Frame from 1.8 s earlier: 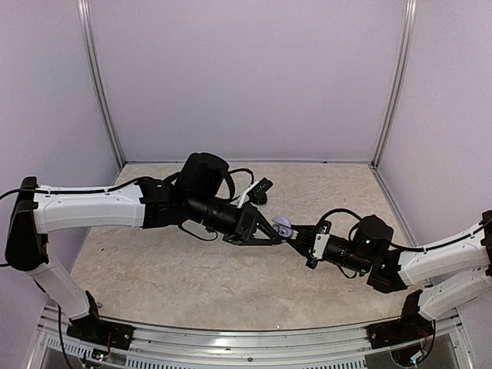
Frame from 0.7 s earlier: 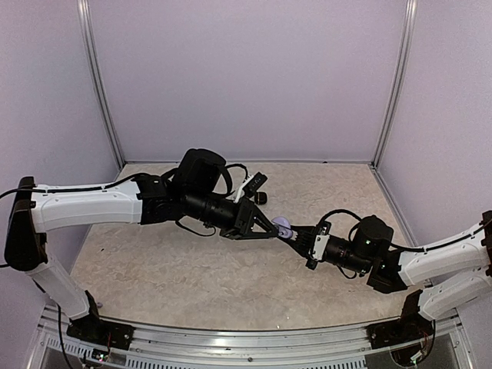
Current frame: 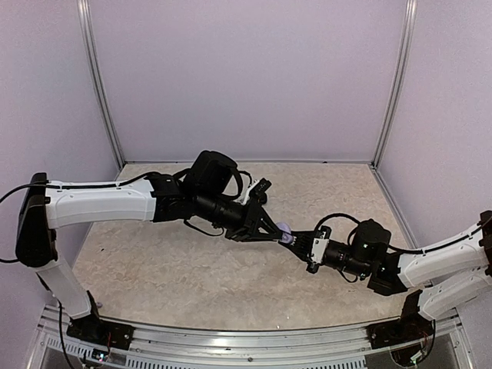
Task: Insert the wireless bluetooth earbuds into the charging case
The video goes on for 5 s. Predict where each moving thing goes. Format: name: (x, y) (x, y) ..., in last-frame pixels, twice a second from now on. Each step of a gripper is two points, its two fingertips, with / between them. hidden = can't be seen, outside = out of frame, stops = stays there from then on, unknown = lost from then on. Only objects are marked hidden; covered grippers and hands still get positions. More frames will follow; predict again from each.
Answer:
lilac open charging case: (282, 233) (286, 232) (290, 231) (289, 238) (281, 259) (279, 264) (277, 266) (275, 264) (274, 259) (275, 253) (276, 252)
robot's left gripper: (277, 237)/(280, 235) (276, 235)/(285, 232) (261, 219)/(283, 219) (224, 185)/(238, 211) (267, 230)/(270, 275) (277, 233)/(279, 277) (279, 239)/(280, 280) (281, 239)/(283, 276) (282, 235)/(286, 266) (277, 231)/(283, 266) (273, 228)/(279, 262)
robot's right gripper: (279, 241)/(282, 234) (279, 243)/(282, 235) (281, 237)/(285, 229) (285, 253)/(286, 244) (279, 272)/(277, 263) (277, 279)/(274, 270) (276, 281)/(273, 272) (273, 280)/(270, 271) (271, 274)/(269, 265) (273, 269)/(271, 260) (273, 268)/(271, 259)

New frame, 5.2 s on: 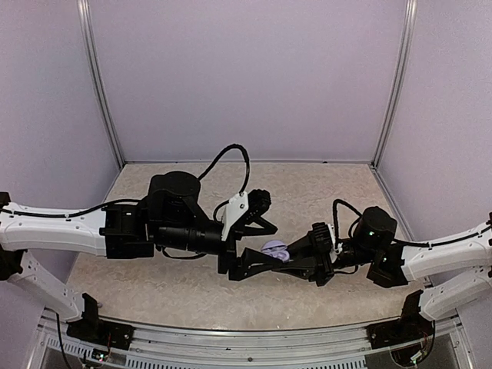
lilac open charging case: (275, 252) (274, 250) (274, 249) (274, 249) (272, 250) (269, 252) (273, 248) (278, 244) stops
robot's left gripper: (275, 229)/(281, 262) (279, 229)/(286, 256) (278, 223)/(287, 249) (278, 225)/(284, 262) (247, 204)/(258, 226) (245, 214)/(254, 228) (151, 252)/(179, 235) (103, 289)/(115, 257) (90, 296)/(105, 271) (94, 298)/(111, 275) (97, 301)/(114, 277)
robot's right gripper: (272, 268)/(271, 259) (271, 266)/(270, 257) (272, 264)/(271, 255) (271, 264)/(270, 255) (270, 264)/(269, 255) (267, 265)/(266, 257) (273, 256)/(272, 248) (276, 256)/(275, 248) (277, 255)/(276, 247) stops

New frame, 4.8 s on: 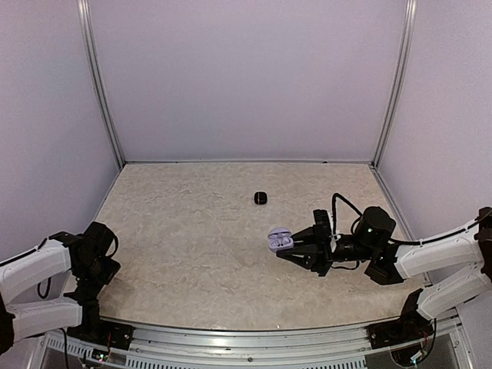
lilac open charging case: (280, 240) (279, 242) (284, 234) (277, 230) (267, 232) (260, 234) (259, 234) (242, 218) (207, 186) (185, 168) (176, 172)
robot's left gripper: (97, 300)/(113, 276) (110, 301)/(129, 278) (157, 230)/(185, 214) (221, 184)/(230, 193) (255, 216)/(257, 227) (256, 221)/(258, 229) (258, 225)/(259, 230) (246, 216)/(248, 219) (197, 172)/(200, 173) (174, 163)/(177, 162) (169, 161)/(172, 160)
robot's right gripper: (278, 252)/(278, 244) (277, 254)/(277, 246) (281, 246)/(281, 239) (276, 242)/(274, 235) (262, 244)/(259, 237) (259, 246)/(257, 239) (259, 246)/(257, 239) (265, 249)/(258, 217) (240, 246)/(241, 222) (170, 269)/(171, 256) (130, 286)/(131, 275)

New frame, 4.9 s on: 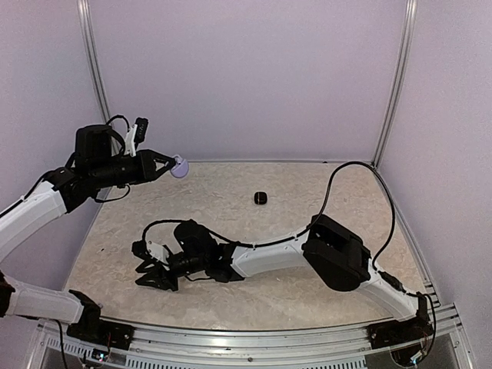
lilac open charging case: (179, 167) (165, 192) (149, 220) (139, 247) (130, 273) (122, 280) (117, 278) (136, 267) (163, 239) (169, 203) (167, 195)
robot's left gripper: (171, 163)/(173, 162) (169, 164)/(172, 163) (142, 214)/(146, 212) (136, 247)/(140, 245) (120, 266)/(125, 264) (107, 275)/(112, 273) (115, 259)/(120, 259) (105, 272)/(110, 271) (169, 231)/(175, 231) (158, 197)/(162, 196) (156, 190)/(161, 188)
robot's right gripper: (138, 283)/(139, 272) (120, 297)/(121, 286) (165, 295)/(166, 281) (181, 262)/(180, 246) (221, 251)/(220, 237) (243, 253)/(242, 239) (246, 250)/(245, 236) (247, 250)/(246, 235) (245, 248)/(242, 234) (252, 177)/(262, 169) (255, 199)/(270, 192)

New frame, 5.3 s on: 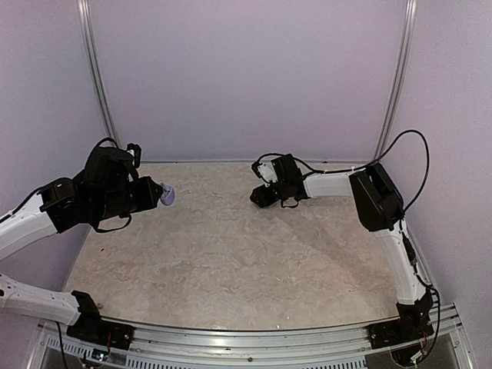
lilac open charging case: (166, 194) (169, 198) (179, 213) (205, 232) (220, 240) (225, 242) (229, 244) (232, 246) (259, 233) (270, 225) (271, 225)
small black earbud case: (259, 198) (243, 231) (215, 277) stops
robot's left gripper: (156, 191)/(161, 190) (156, 193)/(161, 192) (164, 206)/(168, 205) (194, 218)/(197, 220) (218, 230)/(220, 233) (219, 228)/(221, 232) (222, 229)/(223, 233) (197, 200)/(215, 213) (192, 243)/(214, 249) (203, 270)/(226, 282) (202, 269)/(218, 275)
robot's right gripper: (253, 199)/(264, 193) (245, 219)/(254, 213) (207, 281)/(215, 269) (226, 244)/(224, 225) (233, 266)/(224, 250) (229, 260)/(223, 246) (227, 253)/(224, 245) (233, 255)/(231, 249) (265, 232)/(264, 227) (270, 233)/(270, 228) (272, 232)/(271, 227)

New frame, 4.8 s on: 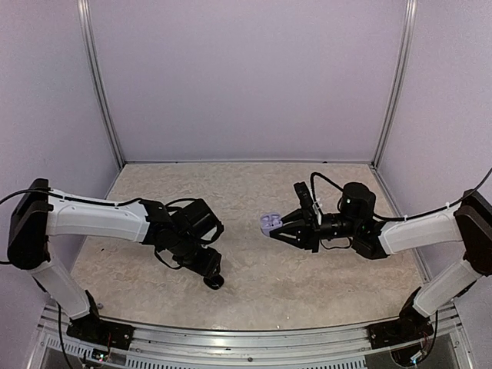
small black earbud case: (214, 281) (214, 281) (210, 280) (206, 280) (207, 279) (210, 278) (214, 278) (220, 280) (225, 282) (231, 283) (235, 284)
robot's left gripper: (202, 266)/(219, 273) (203, 274)/(222, 281) (207, 272)/(221, 279) (194, 273)/(206, 277) (194, 278)/(210, 280) (207, 276)/(213, 276) (204, 272)/(209, 272) (214, 271)/(219, 272) (215, 274)/(223, 276) (220, 276)/(226, 278) (227, 281)/(236, 285)

